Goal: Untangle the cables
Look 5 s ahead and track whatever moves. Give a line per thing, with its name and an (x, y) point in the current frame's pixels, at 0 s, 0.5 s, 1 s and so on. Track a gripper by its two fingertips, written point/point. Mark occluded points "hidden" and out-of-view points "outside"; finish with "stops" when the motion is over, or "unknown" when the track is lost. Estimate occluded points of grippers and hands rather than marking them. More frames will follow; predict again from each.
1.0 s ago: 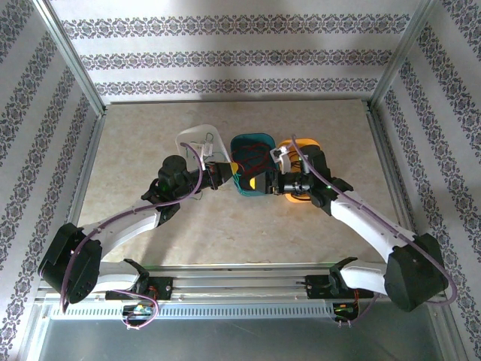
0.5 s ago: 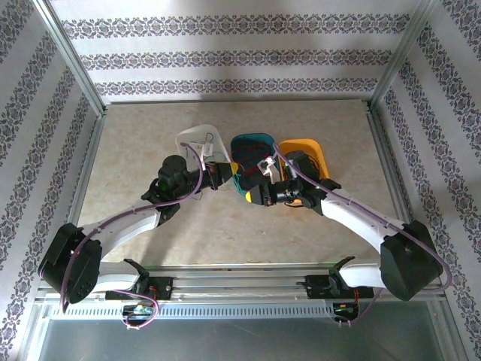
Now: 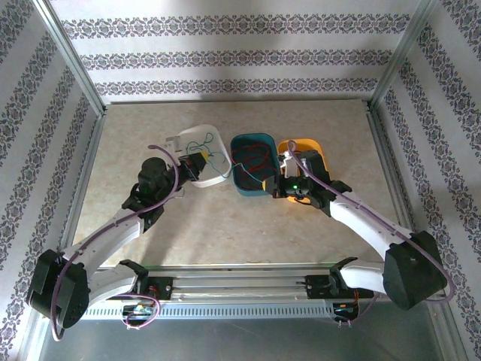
green cable: (216, 159) (210, 155) (204, 151) stops
black cable: (301, 173) (301, 173) (301, 173) (301, 173) (301, 173) (301, 173) (301, 173) (301, 173) (300, 171) (298, 164) (296, 154)
orange bin: (304, 170) (304, 170) (304, 170) (304, 170) (304, 170) (304, 170) (304, 170) (304, 170) (303, 169) (301, 162) (299, 152)
robot's left gripper: (205, 153)/(205, 153) (178, 158)/(197, 149) (121, 190)/(143, 170) (123, 191)/(145, 172) (128, 191)/(152, 173) (132, 191)/(157, 176) stops
robot's right gripper: (263, 185)/(263, 185) (249, 174)/(249, 174) (224, 161)/(224, 161) (219, 159)/(228, 159) (234, 156)/(245, 156) (318, 169)/(330, 174) (341, 205)/(351, 214) (328, 213)/(338, 220) (325, 211)/(336, 216) (303, 177)/(313, 180) (303, 177)/(313, 181)

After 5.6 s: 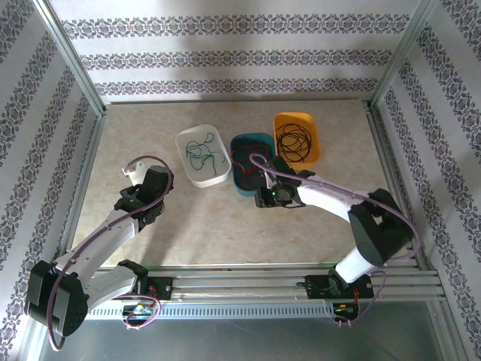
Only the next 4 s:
red cable: (252, 164) (247, 147) stops
teal bin: (254, 164) (250, 147) stops
robot's left gripper: (132, 188)/(158, 175) (131, 188)/(157, 175) (129, 187)/(155, 175) (126, 188)/(153, 184) (134, 169)/(160, 165) stops
robot's right gripper: (259, 201)/(269, 200) (248, 178)/(258, 178) (292, 164)/(309, 166) (329, 184)/(356, 191) (324, 173)/(349, 178) (313, 165)/(338, 166) (314, 165)/(339, 167) (314, 165)/(340, 167) (311, 163)/(336, 163)

